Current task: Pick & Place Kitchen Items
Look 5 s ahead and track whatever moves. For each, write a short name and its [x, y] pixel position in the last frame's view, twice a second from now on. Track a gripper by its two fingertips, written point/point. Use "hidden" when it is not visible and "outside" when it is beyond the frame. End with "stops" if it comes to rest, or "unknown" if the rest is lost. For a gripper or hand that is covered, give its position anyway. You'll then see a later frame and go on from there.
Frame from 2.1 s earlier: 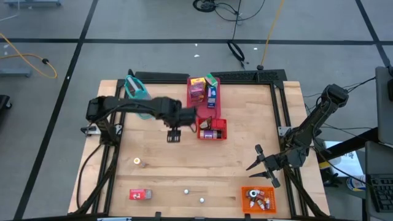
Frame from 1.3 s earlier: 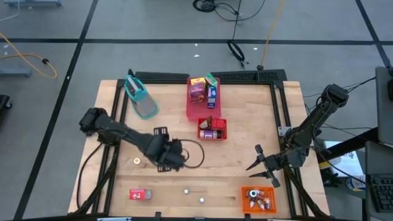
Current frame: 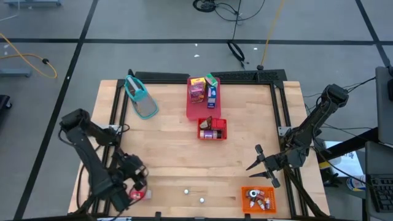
clear bottle with cream cap: hidden [139, 163] [139, 163] [140, 163] [142, 163] [149, 159] [169, 152] [189, 147] [197, 146] [205, 148] [212, 147]
robot's left gripper: [136, 156]/[144, 165] [131, 155]/[139, 163] [132, 155]/[140, 162] [135, 157]/[140, 161] [138, 158]/[141, 161] [142, 155]/[145, 158] [167, 148]/[169, 152] [190, 143]/[191, 148] [195, 140]/[195, 146] [204, 142]/[205, 147] [215, 142]/[215, 148]
robot's right gripper: [249, 177]/[247, 171] [249, 177]/[247, 171] [249, 176]/[247, 171] [249, 176]/[247, 171] [249, 176]/[247, 171] [247, 173]/[245, 167] [244, 168]/[242, 163] [239, 161]/[238, 155] [228, 153]/[227, 147] [218, 152]/[217, 141] [213, 153]/[212, 143]

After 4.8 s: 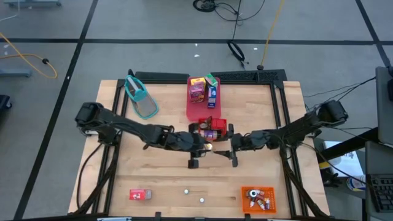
clear bottle with cream cap: [210, 148] [214, 146] [214, 147] [214, 147] [214, 147] [214, 147] [224, 156] [241, 181] [255, 200] [258, 204] [259, 204]
robot's left gripper: [211, 144]/[211, 149] [216, 141]/[216, 147] [215, 141]/[215, 147] [215, 141]/[215, 147] [215, 141]/[215, 147] [212, 135]/[212, 147] [201, 131]/[202, 144] stops
robot's right gripper: [213, 151]/[212, 141] [213, 152]/[212, 142] [213, 151]/[212, 143] [213, 150]/[212, 144] [213, 150]/[212, 144] [213, 150]/[212, 144] [220, 158]/[219, 152] [240, 187]/[236, 180] [258, 210]/[252, 204] [260, 216]/[255, 209] [258, 212]/[254, 205]

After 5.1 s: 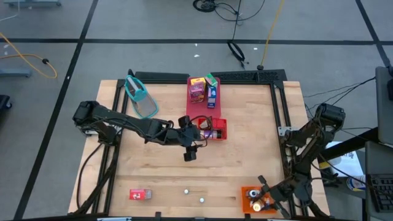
clear bottle with cream cap: [259, 204] [257, 204] [254, 203] stops
robot's left gripper: [200, 132]/[203, 144] [200, 132]/[203, 144] [200, 132]/[203, 144] [200, 132]/[203, 144] [200, 132]/[203, 144] [200, 133]/[203, 145] [199, 140]/[201, 153] [190, 159]/[190, 171] [186, 176]/[184, 189] [188, 183]/[186, 195] [188, 186]/[186, 197]
robot's right gripper: [257, 211]/[253, 204] [254, 208]/[251, 202] [250, 206]/[248, 200] [249, 205]/[247, 199] [251, 209]/[246, 198] [256, 213]/[250, 201] [263, 211]/[256, 199] [270, 203]/[263, 190] [266, 198]/[260, 185] stops

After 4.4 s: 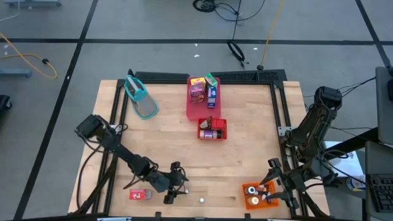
small bottle with white cap: [186, 192] [186, 192] [186, 192] [188, 190] [200, 180] [209, 170] stops
robot's left gripper: [188, 182]/[186, 194] [188, 186]/[186, 197] [187, 192]/[187, 195] [189, 190]/[189, 192] [200, 179]/[199, 182] [211, 167]/[211, 170] stops
robot's right gripper: [266, 198]/[260, 185] [265, 198]/[260, 186] [265, 198]/[260, 186] [264, 198]/[259, 185] [245, 179]/[242, 168] [228, 171]/[226, 161] [216, 172]/[213, 163] [210, 170]/[209, 162] [210, 170]/[210, 166] [207, 171]/[206, 169] [208, 171]/[208, 170]

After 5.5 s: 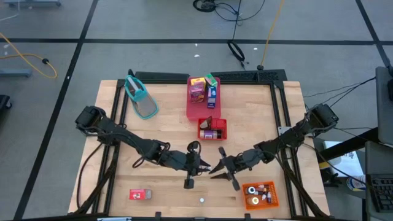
small bottle with white cap: [209, 169] [208, 168] [208, 168] [208, 169] [208, 169] [210, 174] [220, 182] [253, 201] [264, 196] [265, 192] [262, 191]
robot's left gripper: [211, 166]/[210, 169] [210, 167]/[210, 169] [211, 167]/[211, 170] [211, 167]/[211, 169] [211, 167]/[210, 170] [209, 167]/[209, 170] [202, 165]/[202, 168] stops
robot's right gripper: [210, 177]/[209, 173] [209, 176]/[207, 166] [207, 173]/[205, 164] [204, 173]/[202, 166] [203, 172]/[202, 169] [205, 176]/[205, 173] [215, 186]/[214, 183] [249, 207]/[247, 204] [261, 200]/[260, 197] [261, 195]/[259, 191] [260, 191]/[258, 185]

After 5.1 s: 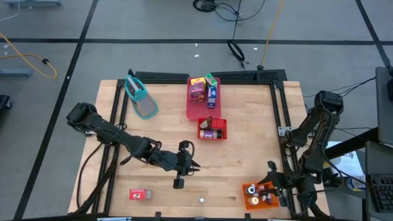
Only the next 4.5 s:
small bottle with white cap: [201, 200] [201, 200] [201, 200] [201, 200] [201, 200] [202, 200] [203, 200] [231, 207] [244, 209] [243, 209]
robot's left gripper: [201, 167]/[200, 170] [199, 177]/[198, 180] [201, 189]/[199, 195] [203, 192]/[201, 202] [203, 195]/[201, 205] [204, 193]/[203, 203] [204, 197]/[203, 203] [203, 200]/[203, 200] [205, 199]/[205, 200] [208, 198]/[208, 199]
robot's right gripper: [260, 191]/[258, 185] [259, 191]/[257, 184] [254, 188]/[252, 181] [250, 184]/[249, 177] [249, 183]/[248, 176] [249, 182]/[247, 176] [249, 182]/[247, 176] [249, 182]/[247, 176] [248, 182]/[247, 176] [250, 196]/[248, 189]

